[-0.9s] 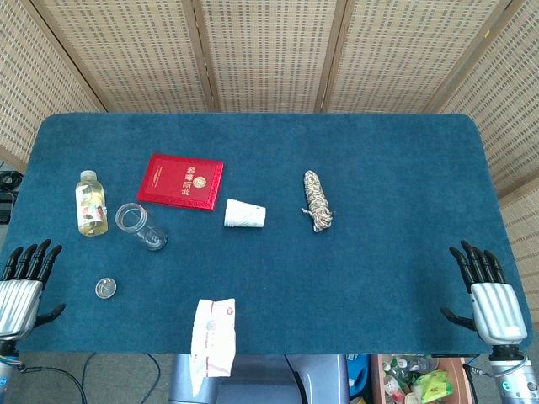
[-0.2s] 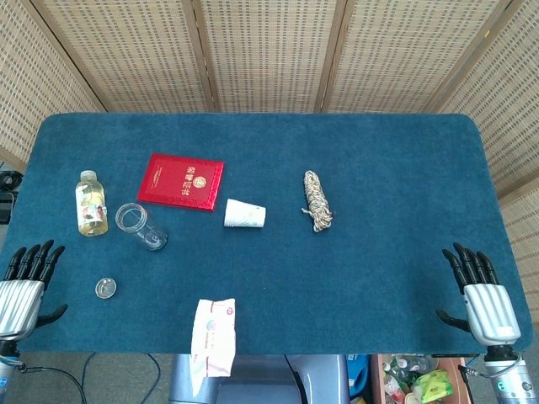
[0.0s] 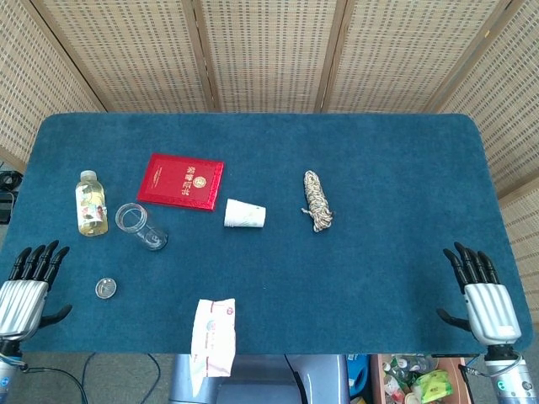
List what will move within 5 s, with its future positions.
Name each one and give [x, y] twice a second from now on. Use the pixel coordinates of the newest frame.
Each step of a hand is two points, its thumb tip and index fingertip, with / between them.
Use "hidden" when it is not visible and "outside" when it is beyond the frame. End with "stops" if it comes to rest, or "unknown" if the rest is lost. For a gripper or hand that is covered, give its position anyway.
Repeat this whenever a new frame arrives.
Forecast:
left robot hand: [72, 306]/[68, 247] [68, 309]/[76, 257] [67, 309]/[81, 268] [80, 299]/[90, 271] [88, 294]/[97, 277] [94, 293]/[101, 280] [97, 291]/[103, 280] [98, 291]/[103, 282] stops

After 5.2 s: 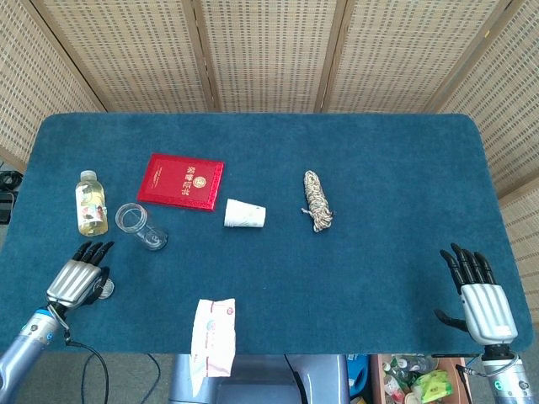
small round metal tea strainer: [104, 288] [101, 282] [102, 270] [103, 246] [109, 227] [121, 217] [129, 216] stops
left robot hand: [101, 290]/[103, 284] [99, 283]/[99, 278] [99, 271]/[99, 266] [100, 247]/[100, 242] [106, 228]/[107, 223] [118, 217]/[119, 212] [125, 214]/[126, 209] [125, 214]/[130, 204] [124, 214]/[135, 194] [120, 211]/[133, 179] [93, 259]/[99, 196]

